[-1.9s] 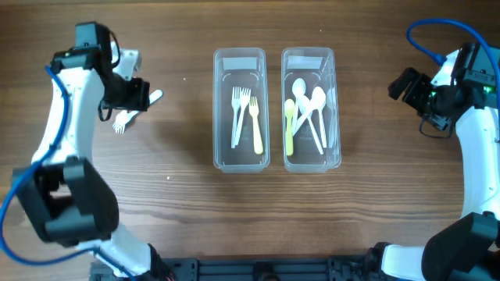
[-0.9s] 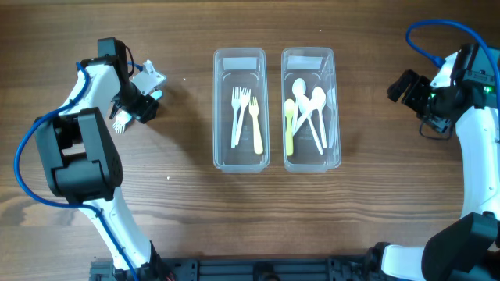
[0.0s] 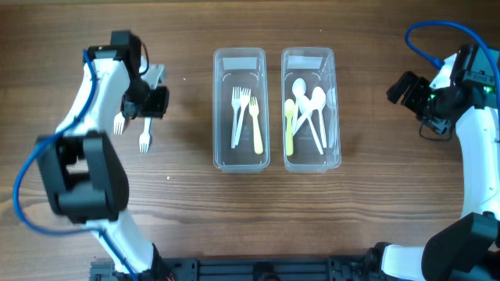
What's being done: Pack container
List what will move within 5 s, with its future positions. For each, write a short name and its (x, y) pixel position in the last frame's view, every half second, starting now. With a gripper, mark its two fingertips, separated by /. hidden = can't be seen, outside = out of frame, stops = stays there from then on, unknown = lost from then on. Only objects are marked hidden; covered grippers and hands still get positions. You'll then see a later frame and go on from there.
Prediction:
light blue plastic fork: (148, 124) (148, 124) (148, 124) (148, 126) (173, 113) (215, 103) (238, 127) (247, 137) stops
white plastic fork: (124, 108) (124, 108) (124, 108) (124, 108) (124, 108) (124, 108) (124, 108) (124, 108) (124, 108) (128, 106) (149, 99)
robot's left gripper: (163, 114)/(163, 114) (142, 114)/(157, 113) (137, 114)/(152, 112) (147, 113)/(152, 113) (148, 102)/(151, 102) (238, 91)/(246, 93) (183, 75)/(210, 77) (110, 97)/(133, 100) (120, 100)/(139, 104) (128, 106)/(134, 108) (138, 114)/(139, 114)

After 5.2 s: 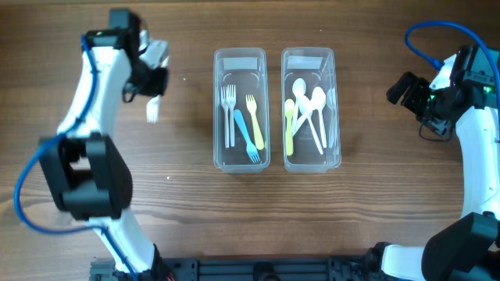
white plastic fork: (157, 96) (195, 101) (234, 106) (241, 107) stops
clear container of spoons: (310, 109) (310, 109) (310, 109) (304, 109) (298, 109) stops
robot's left gripper: (161, 89)/(161, 89) (235, 87)/(241, 89) (208, 78)/(224, 79) (162, 90)/(184, 87) (164, 88)/(177, 86) (102, 105)/(127, 105) (84, 127)/(144, 126) stops
robot's right gripper: (389, 93)/(421, 115) (389, 93)/(421, 115) (393, 98)/(393, 99) (337, 103)/(338, 103) (339, 92)/(340, 92) (408, 68)/(409, 67) (382, 95)/(441, 80) (379, 97)/(436, 83) (377, 99)/(432, 85) (377, 102)/(432, 89) (373, 121)/(428, 107)

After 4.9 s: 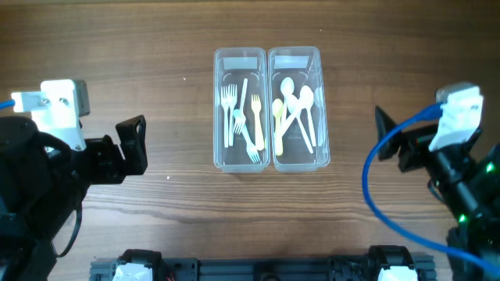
robot's left gripper: (84, 127)/(144, 126) (84, 127)/(144, 127) (84, 127)/(144, 127) (84, 127)/(144, 127) (84, 127)/(144, 127) (84, 127)/(144, 127) (79, 121)/(140, 120) (117, 123)/(165, 123) (123, 151)/(165, 148) (128, 155)/(169, 153) (130, 156)/(170, 154)
robot's right gripper: (377, 110)/(433, 95) (351, 150)/(396, 139) (344, 158)/(385, 148) stops

